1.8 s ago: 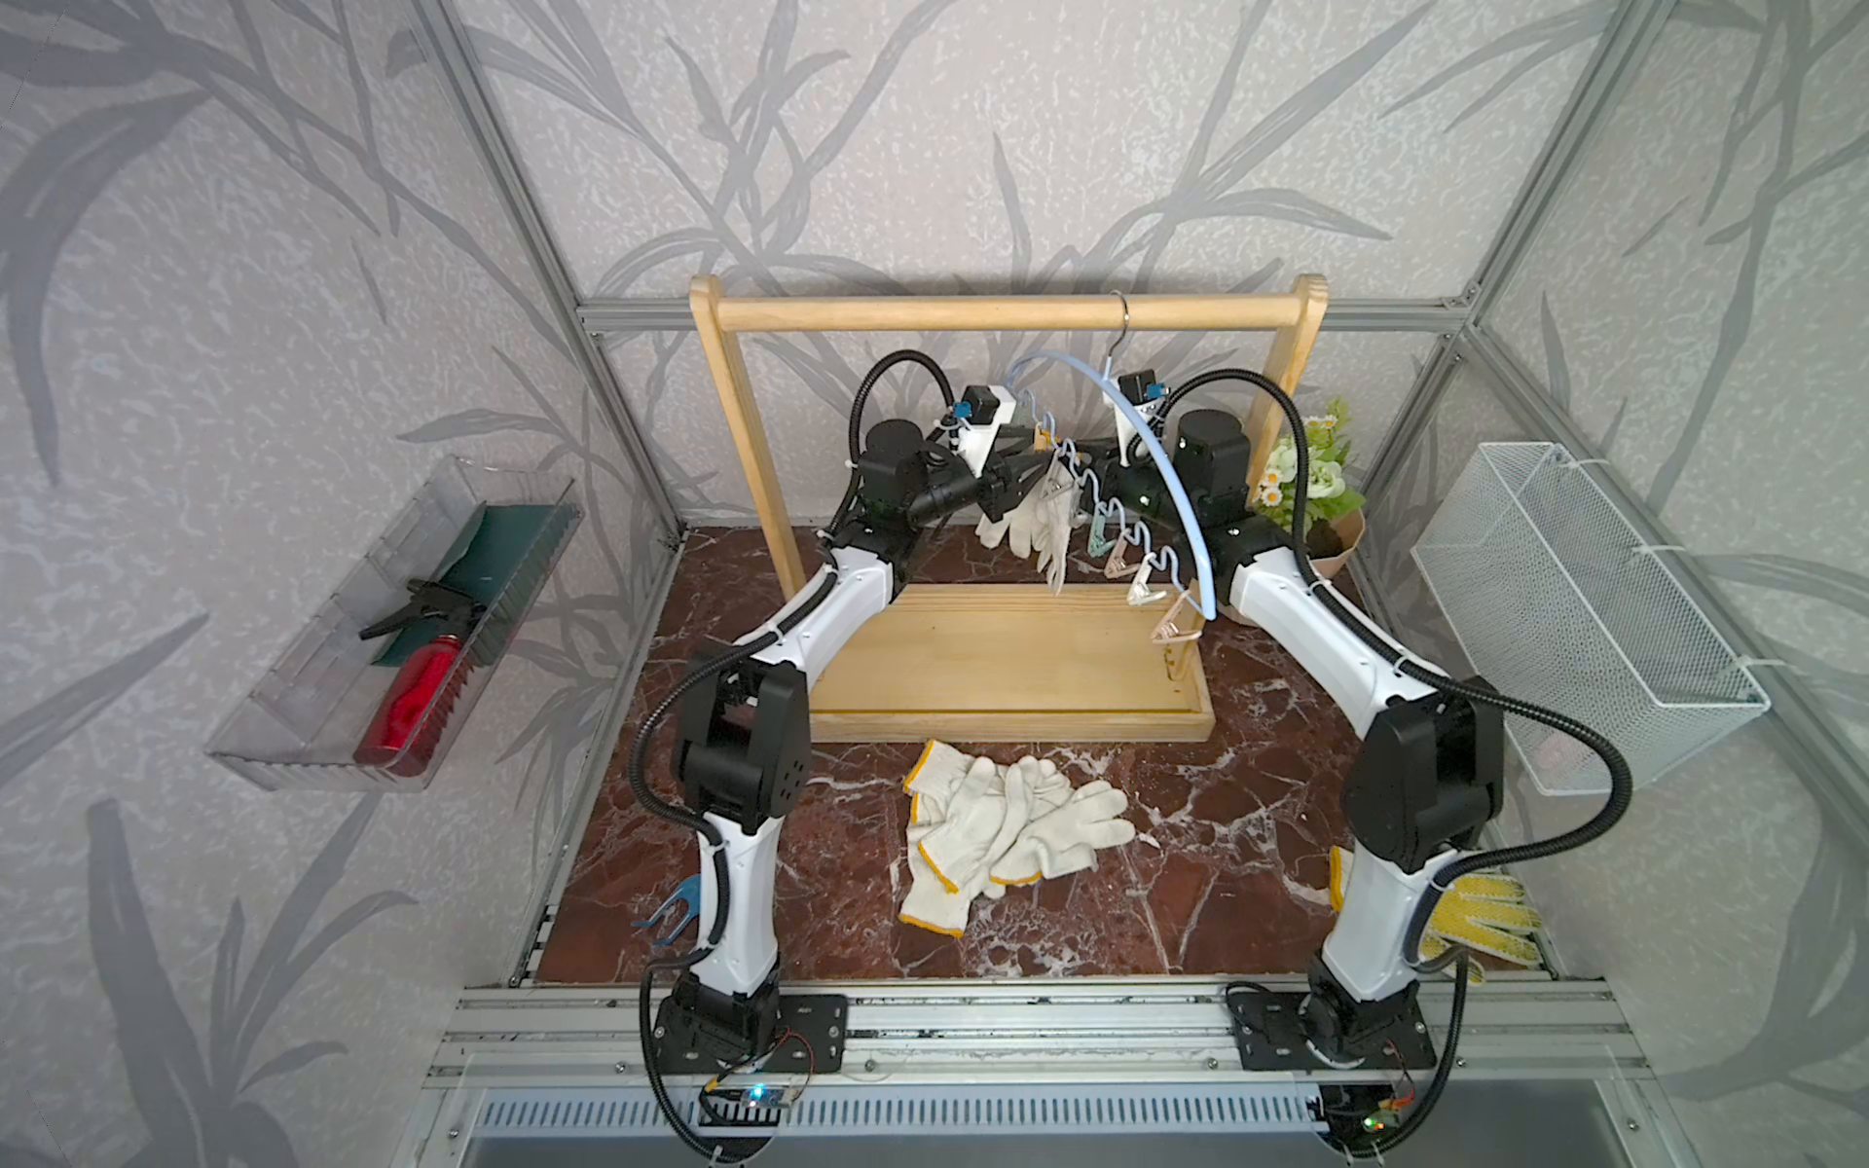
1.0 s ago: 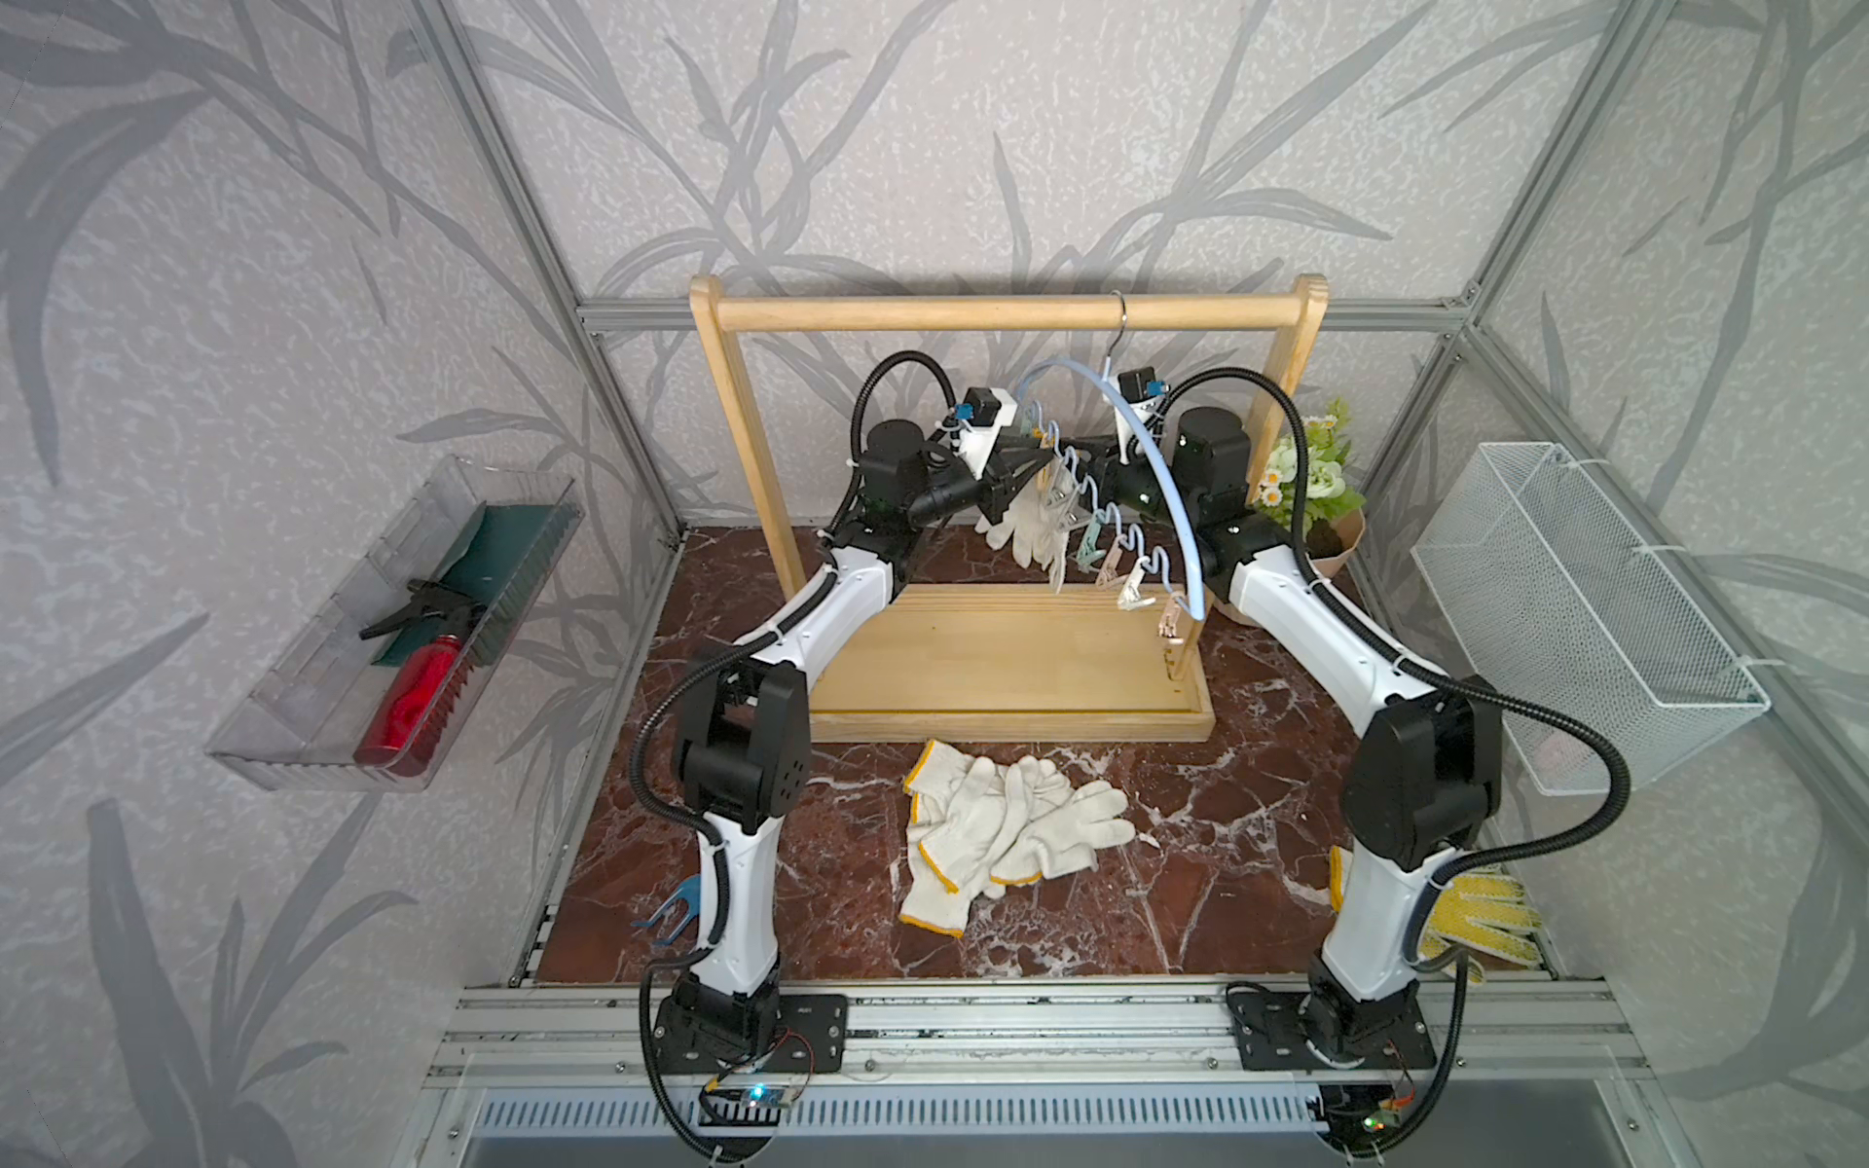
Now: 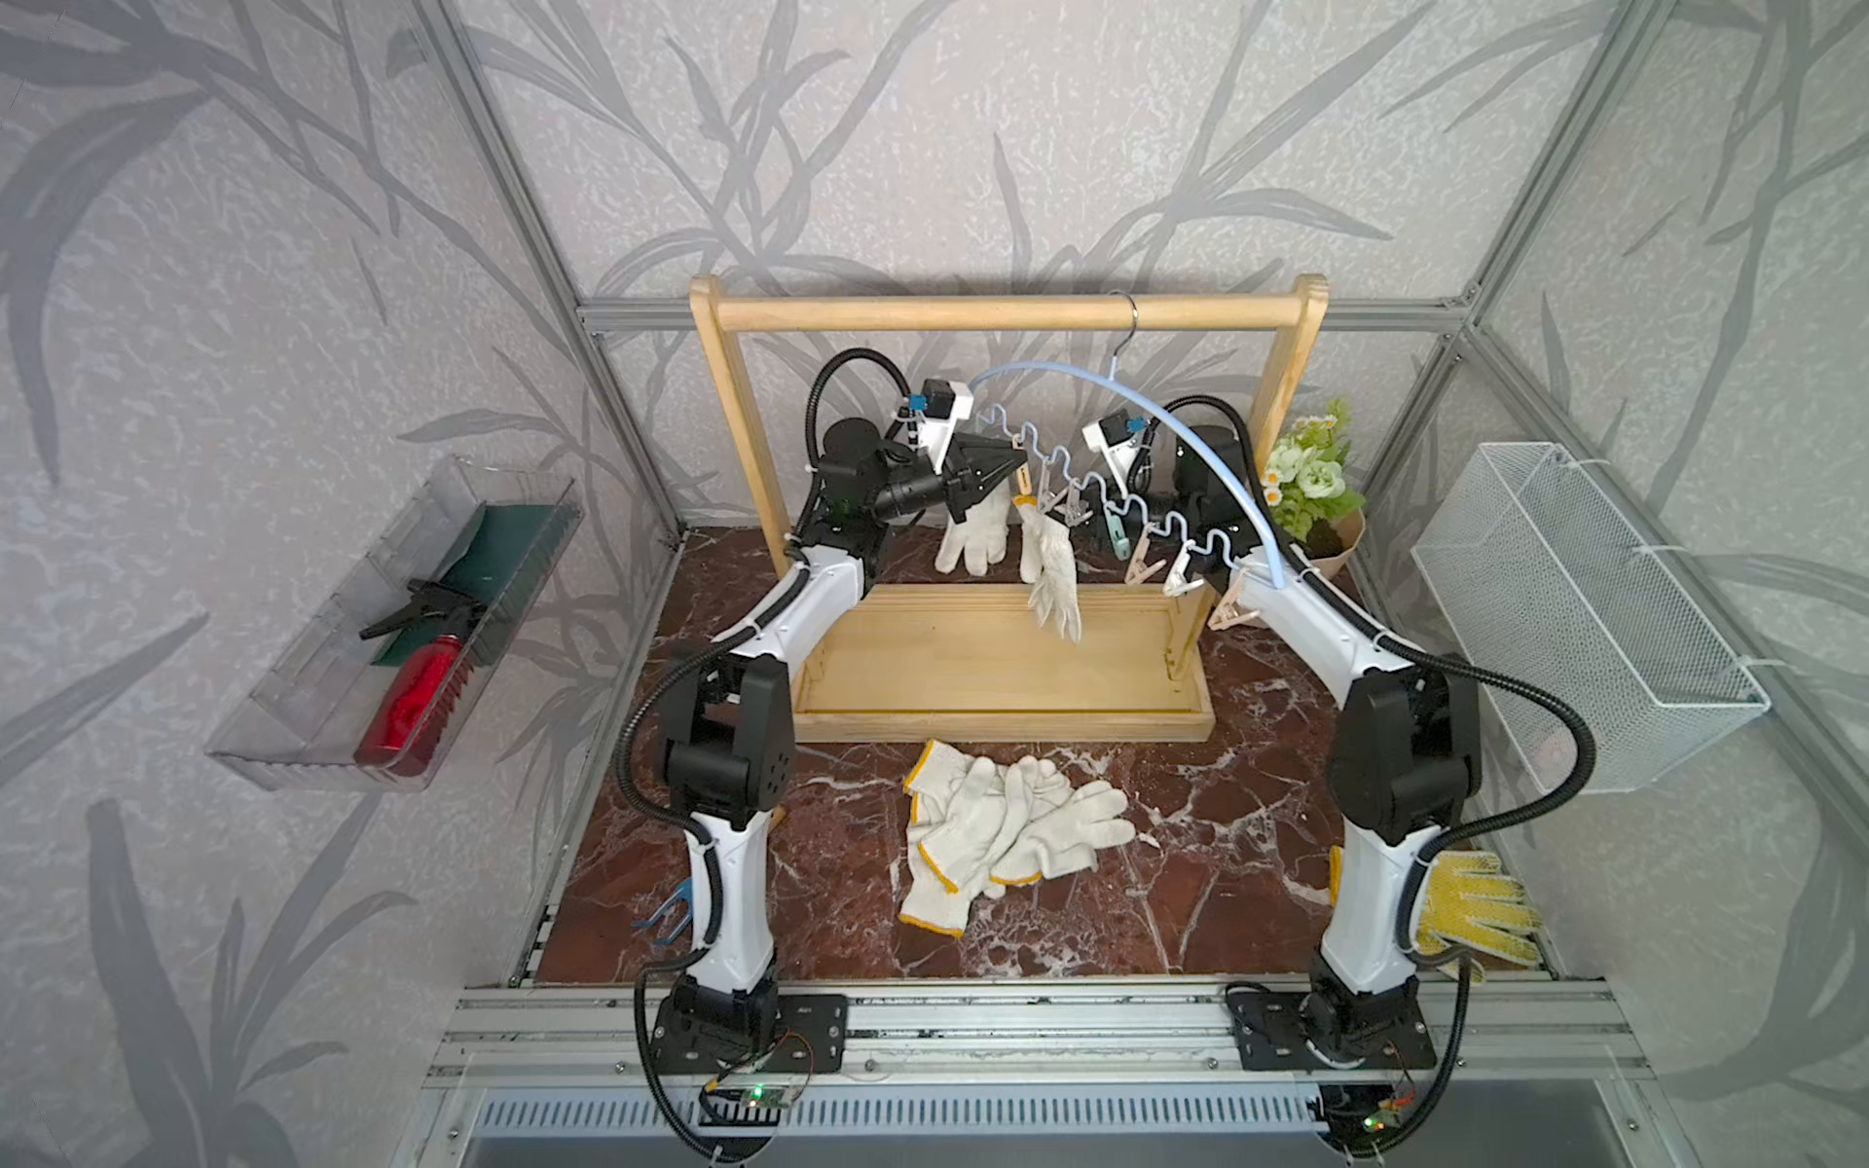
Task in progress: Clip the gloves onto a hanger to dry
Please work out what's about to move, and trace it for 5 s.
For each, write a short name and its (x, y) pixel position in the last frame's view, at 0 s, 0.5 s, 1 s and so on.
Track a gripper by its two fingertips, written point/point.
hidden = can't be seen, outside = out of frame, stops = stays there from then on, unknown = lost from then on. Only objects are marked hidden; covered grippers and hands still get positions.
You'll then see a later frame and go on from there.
white glove with yellow cuff: (975, 526) (970, 529) (956, 523) (974, 525) (959, 526) (968, 529) (961, 531) (966, 527) (993, 533) (986, 521) (1024, 502)
white glove with yellow cuff: (1051, 566) (1040, 566) (1029, 569) (1028, 572) (1030, 573) (1038, 574) (1043, 570) (1040, 570) (1025, 552) (1029, 537) (1052, 522)
robot's left gripper: (1023, 449)/(1026, 454) (1025, 455)/(1027, 460) (1020, 453)/(1021, 458) (1012, 454)/(1013, 459) (1007, 455)/(1008, 459) (1003, 460)/(1004, 464) (1008, 462)/(1007, 466) (1008, 464)/(1008, 467) (1010, 470)/(1007, 491) (976, 453)/(985, 477) (900, 499)/(939, 509)
robot's right gripper: (1045, 504)/(1046, 503) (1030, 499)/(1031, 498) (1026, 505)/(1027, 504) (1026, 512)/(1027, 510) (1027, 512)/(1027, 510) (1026, 507)/(1026, 506) (1027, 496)/(1027, 494) (1022, 492)/(1022, 491) (1021, 492)/(1022, 488) (1035, 526)/(1051, 510) (1094, 607)/(1125, 591)

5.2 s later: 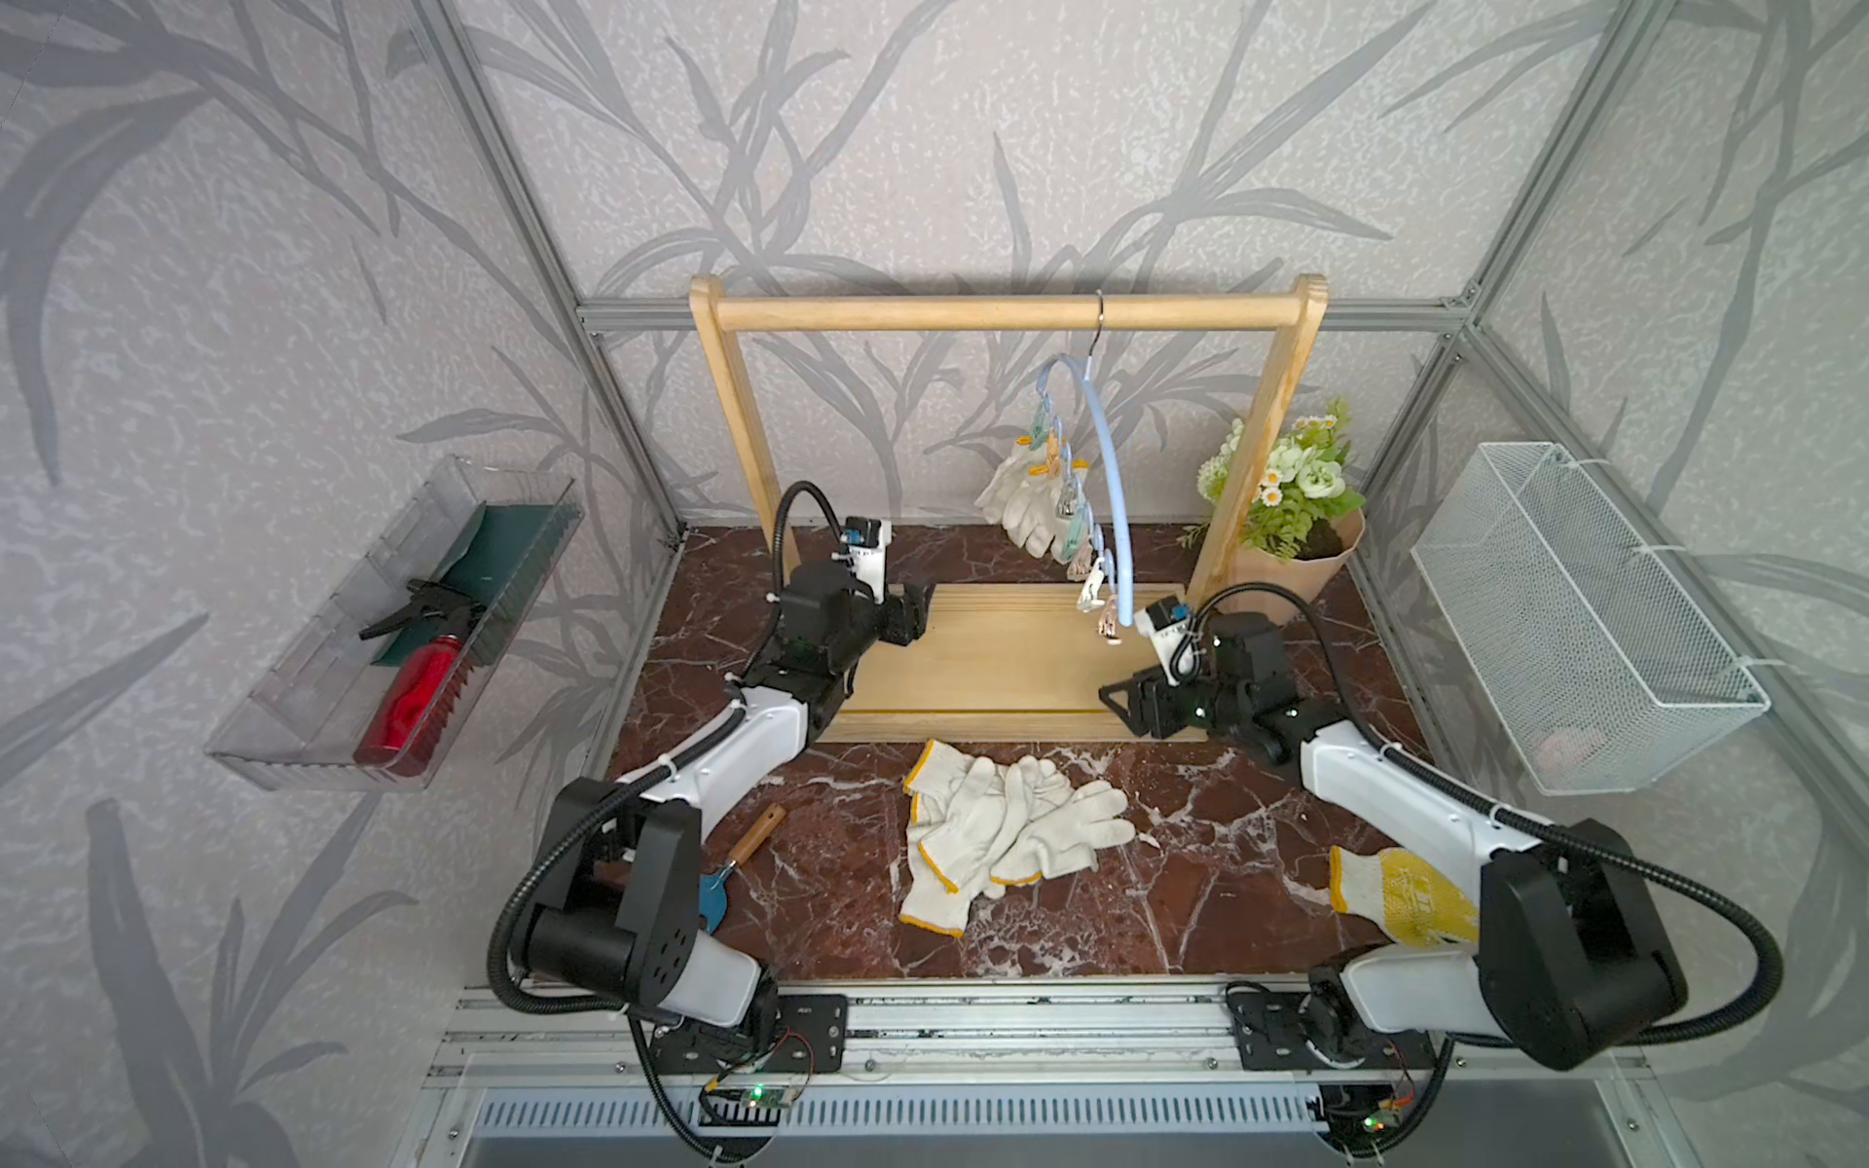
light blue clip hanger: (1092, 485) (1074, 485) (1056, 482) (1049, 480) (1056, 483) (1059, 485) (1062, 487) (1069, 488) (1079, 488) (1092, 488) (1101, 488)
white glove with yellow cuff: (1013, 488) (1066, 500) (1103, 509) (1109, 512) (1098, 512) (1076, 507) (1054, 501) (1042, 497) stops
white glove with yellow cuff: (1046, 505) (1082, 516) (1099, 525) (1097, 530) (1099, 530) (1088, 527) (1076, 524) (1065, 521) stops
white glove with yellow cuff: (1060, 835) (1060, 835) (1061, 829) (1066, 799) (1067, 772) (1056, 781) (1044, 790) (1038, 780) (1034, 755) stops
robot's left gripper: (887, 570)/(932, 580) (862, 661)/(911, 669) (866, 684)/(914, 695) (912, 703)/(954, 731) (977, 729)/(1001, 761) (998, 727)/(1019, 760) (1014, 729)/(1029, 757) (1034, 745)/(1035, 747) (1016, 710)/(1017, 712) (1007, 675)/(1009, 676) (1014, 692)/(1016, 693)
robot's right gripper: (1100, 696)/(1131, 681) (1036, 839)/(1060, 808) (1039, 863)/(1049, 848) (1081, 783)/(1083, 781) (1067, 765)/(1068, 764) (1056, 764)/(1057, 763) (1048, 771)/(1049, 771) (1042, 771)/(1042, 771) (1055, 766)/(1065, 751) (1053, 768)/(1078, 730) (1033, 750)/(1059, 709)

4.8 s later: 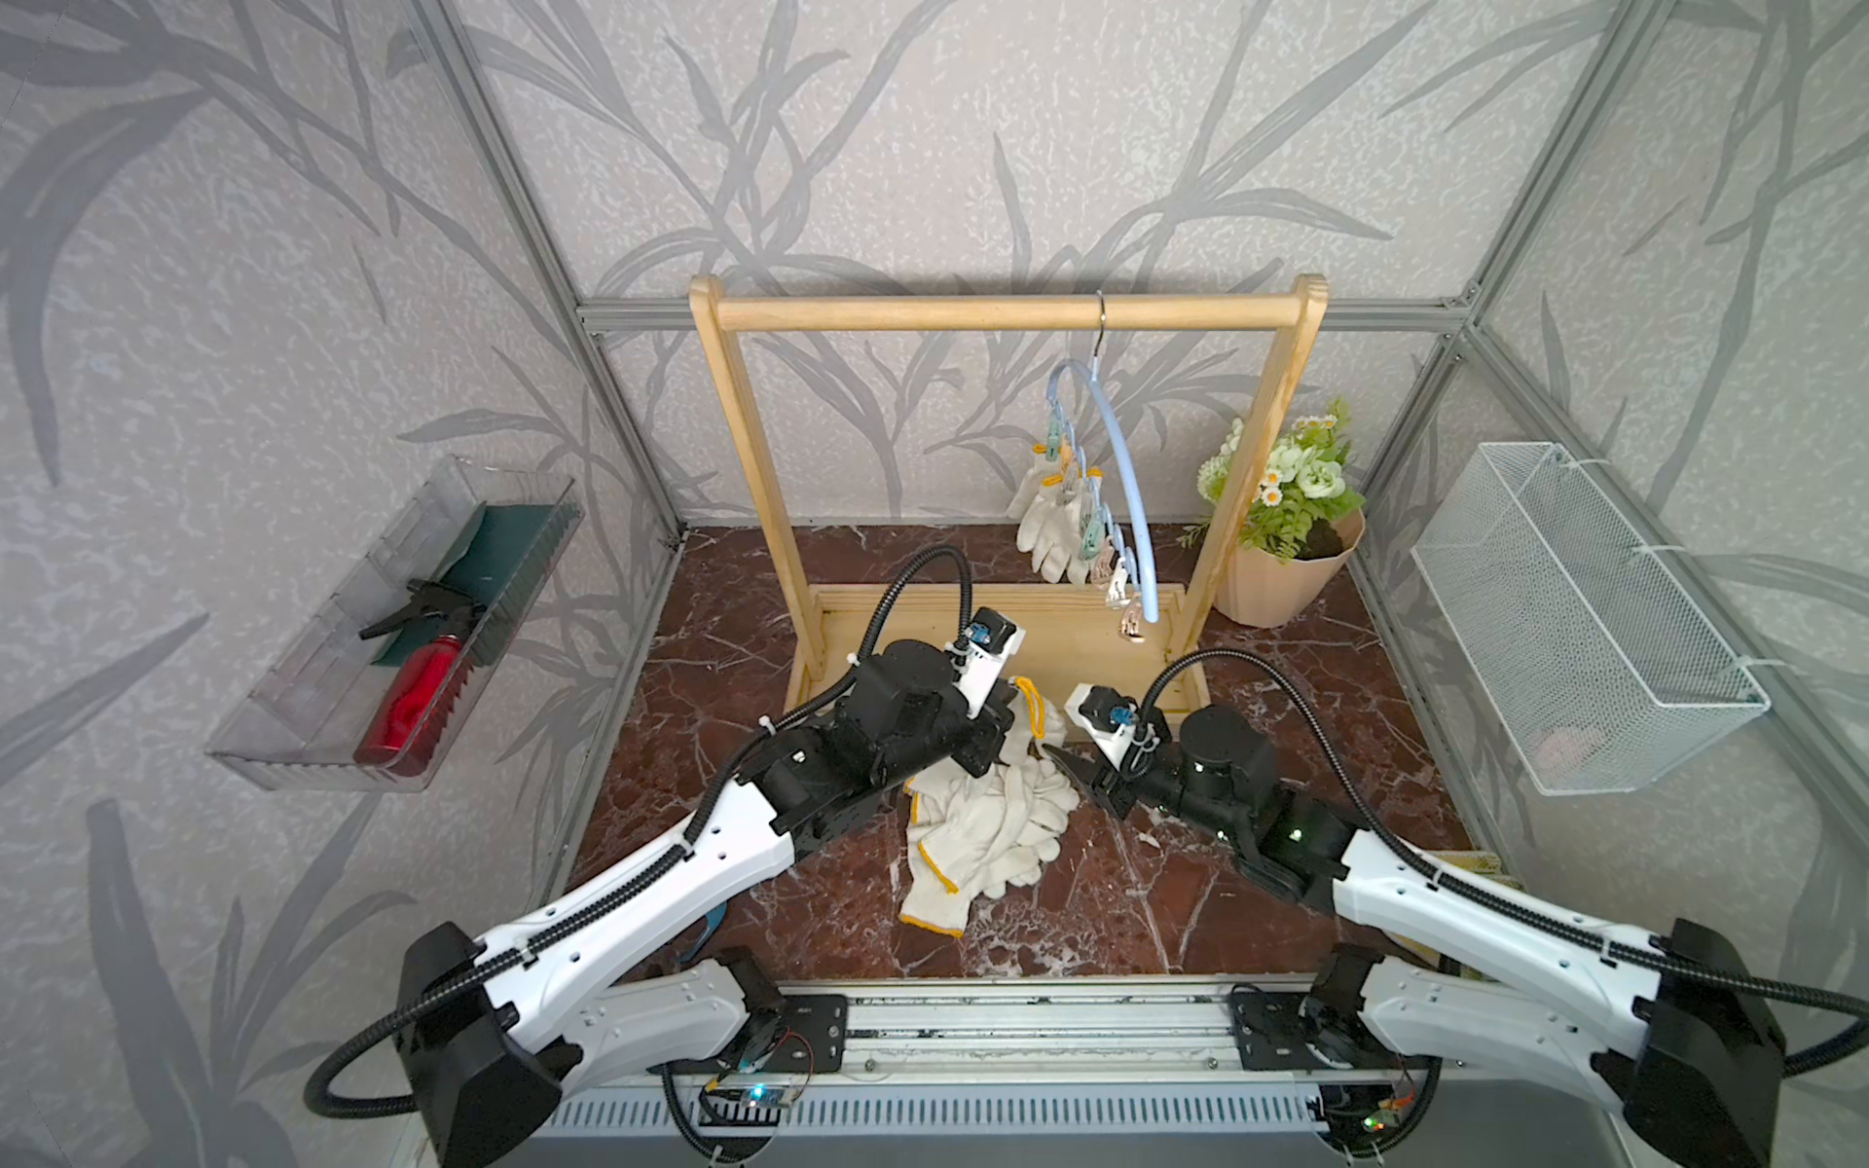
white glove with yellow cuff: (1022, 748) (1025, 750) (1032, 746) (1039, 744) (1057, 737) stops
robot's left gripper: (1012, 688)/(1013, 689) (1020, 698)/(1022, 698) (1023, 697)/(1024, 698) (1028, 703)/(1029, 704) (1006, 686)/(1021, 698) (1010, 549)/(1036, 573) (1037, 508)/(1054, 528) (1050, 484)/(1066, 505) (1057, 470)/(1073, 492) stops
robot's right gripper: (1045, 747)/(1072, 706) (1029, 735)/(1051, 702) (1068, 697)/(1076, 687) (1063, 709)/(1074, 693) (1085, 689)/(1087, 687) stops

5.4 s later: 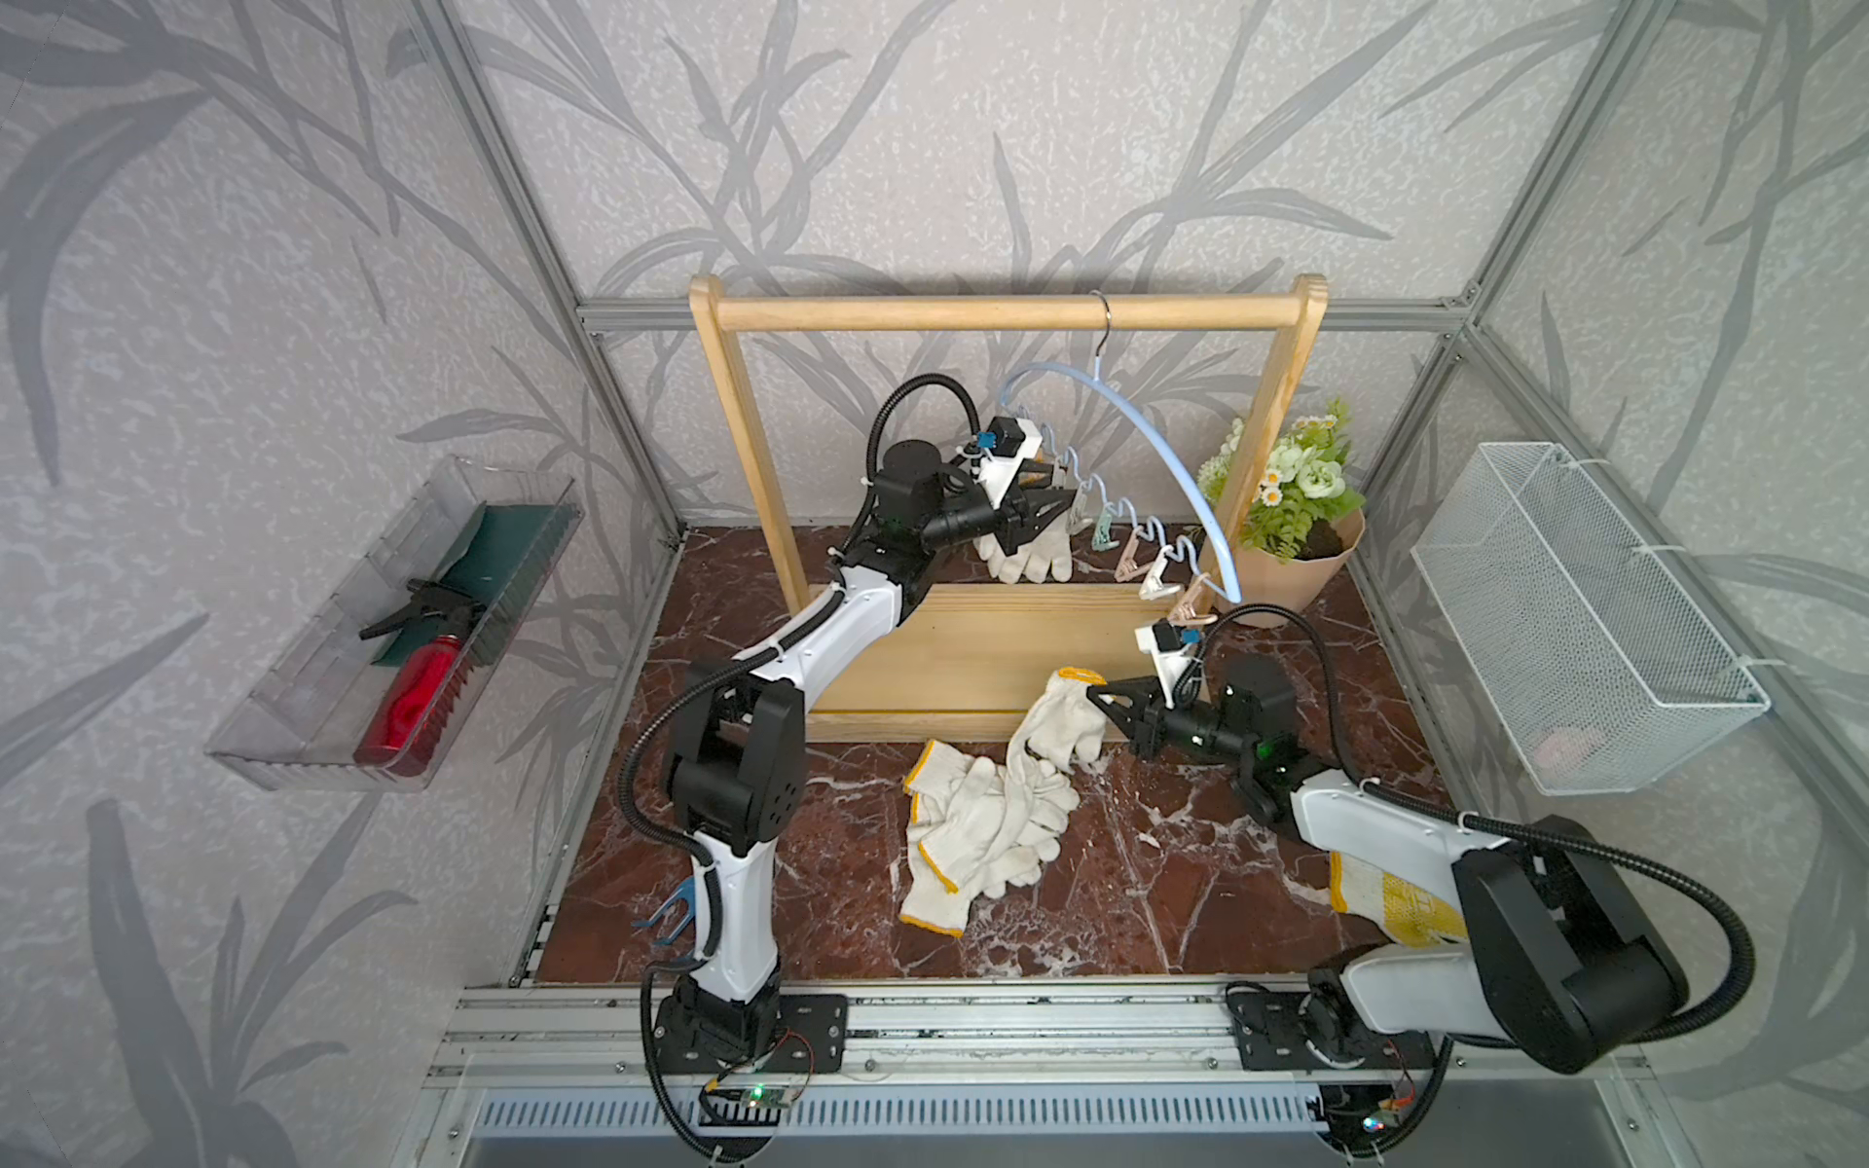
white glove with yellow cuff: (1008, 517) (1016, 520) (1002, 524) (987, 529) (981, 529) (975, 531) (978, 529) (973, 531) (975, 531) (975, 531) (991, 528)
white glove with yellow cuff: (1043, 529) (1046, 531) (1034, 536) (1022, 540) stops
white glove with yellow cuff: (1060, 724) (1060, 724) (1038, 667) (1016, 610) (1010, 593) (1013, 587) (1019, 581) (1019, 581) (1022, 581) (1022, 581) (1028, 567)
robot's right gripper: (1090, 691)/(1091, 689) (1089, 690)/(1091, 689) (1073, 648)/(1074, 647) (1039, 578)/(1040, 577) (1034, 553)/(1034, 551) (1037, 543)/(1037, 542) (1038, 536)/(1039, 534) stops

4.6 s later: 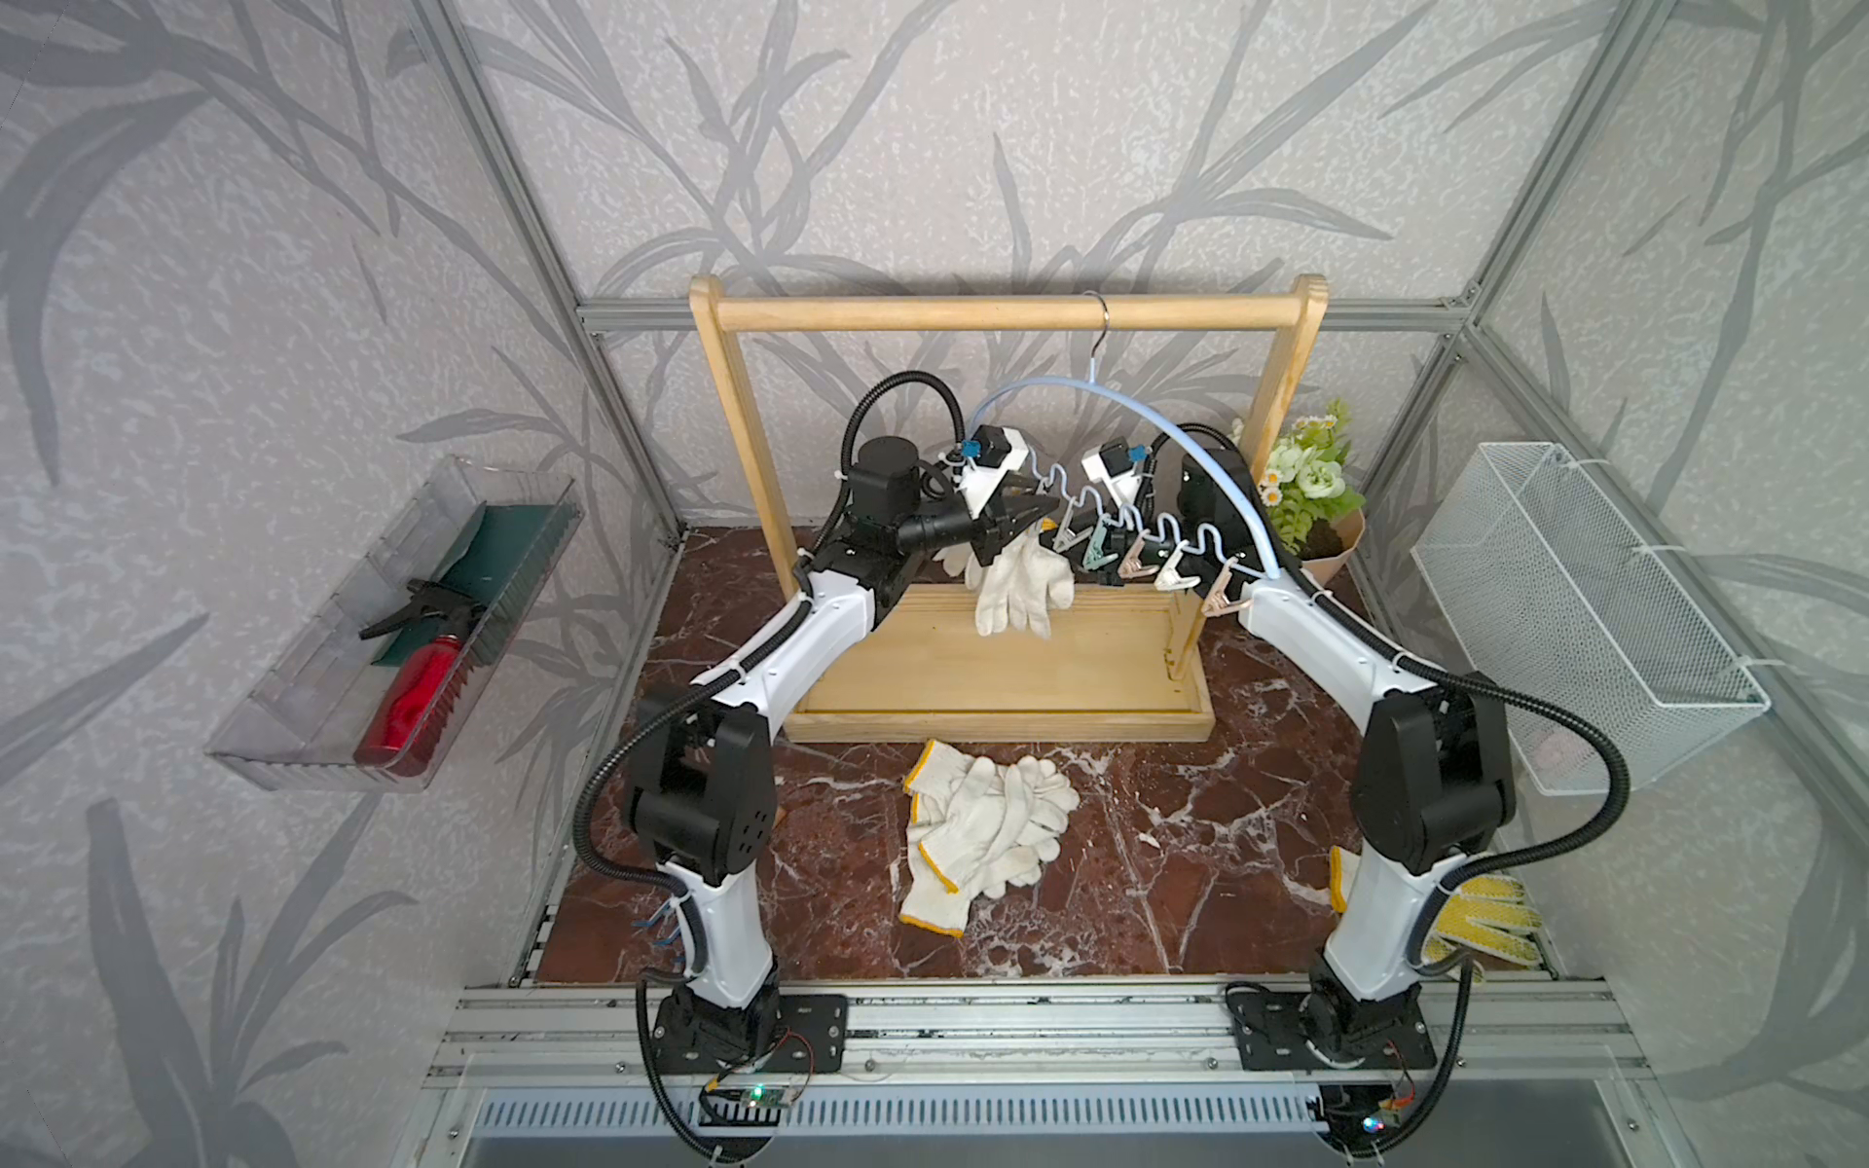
light blue clip hanger: (1130, 482) (1125, 482) (1120, 486) (1102, 488) (1089, 488) (1075, 488) (1065, 488) stops
white glove with yellow cuff: (975, 531) (995, 527) (1006, 512) (1017, 506) (1031, 500) (1036, 499) (1053, 504) (1075, 505) stops
white glove with yellow cuff: (1008, 546) (1015, 541) (1026, 529) (1030, 526) (1040, 523) (1047, 523) (1069, 523) stops
white glove with yellow cuff: (1022, 581) (1029, 564) (1052, 556) (1050, 550) (1048, 551) (1053, 550) (1068, 551) stops
white glove with yellow cuff: (972, 829) (972, 829) (972, 829) (972, 829) (972, 829) (972, 829) (975, 820) (999, 797) (1008, 791) (1034, 765) (1031, 762)
robot's left gripper: (1046, 487)/(1052, 499) (1030, 490)/(1049, 523) (989, 517)/(1022, 557) (907, 617)/(953, 642) (866, 632)/(920, 646) (847, 646)/(900, 656) (849, 648)/(903, 659) (911, 663)/(950, 691) (974, 697)/(995, 739) (997, 721)/(1012, 764) (1005, 701)/(1016, 723)
robot's right gripper: (1042, 536)/(1043, 535) (1042, 537)/(1051, 523) (1078, 605)/(1098, 590) (1054, 775)/(1075, 754) (982, 900)/(992, 860) (947, 909)/(952, 869) (965, 876)/(966, 871) (1011, 770)/(1013, 768) (1022, 757)/(1023, 754) (1035, 717)/(1036, 715) (1034, 716)/(1034, 715)

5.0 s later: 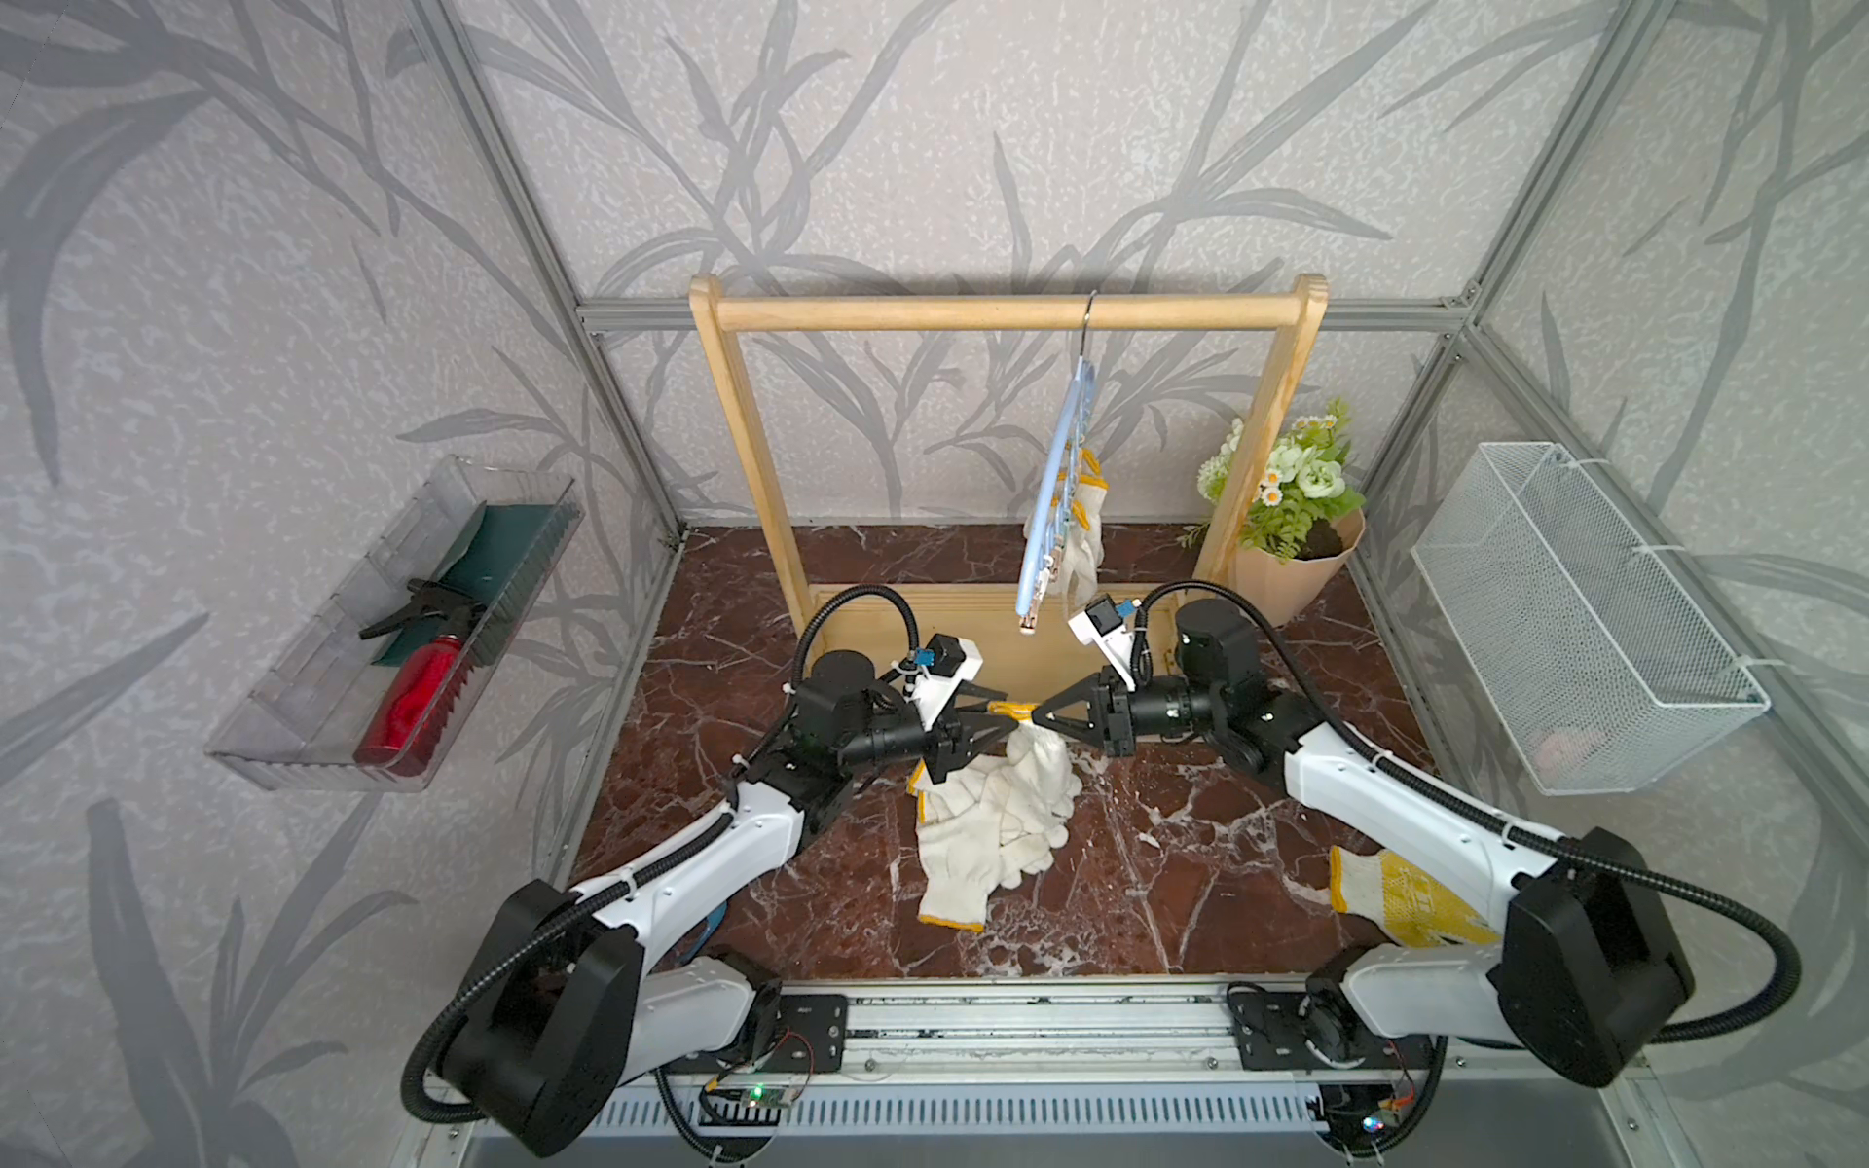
white glove with yellow cuff: (1031, 762) (1031, 750) (1033, 746) (1035, 742) (1038, 738) (1043, 733) (1075, 698) (1083, 663) stops
robot's left gripper: (1005, 701)/(1016, 723) (1018, 699)/(1018, 700) (1023, 685)/(1024, 686) (1025, 686)/(1026, 687) (1027, 690)/(1027, 691) (1026, 696)/(1027, 698) (1003, 642)/(1017, 664) (1008, 534)/(1025, 563) (1037, 516)/(1050, 543) (1067, 508)/(1078, 536) (1084, 510)/(1093, 535)
robot's right gripper: (1034, 716)/(1034, 715) (1047, 709)/(1051, 700) (1046, 733)/(1056, 703) (1044, 718)/(1059, 685) (1037, 707)/(1046, 687) (1056, 686)/(1057, 683) (1079, 664)/(1080, 662) (1089, 615)/(1091, 613) stops

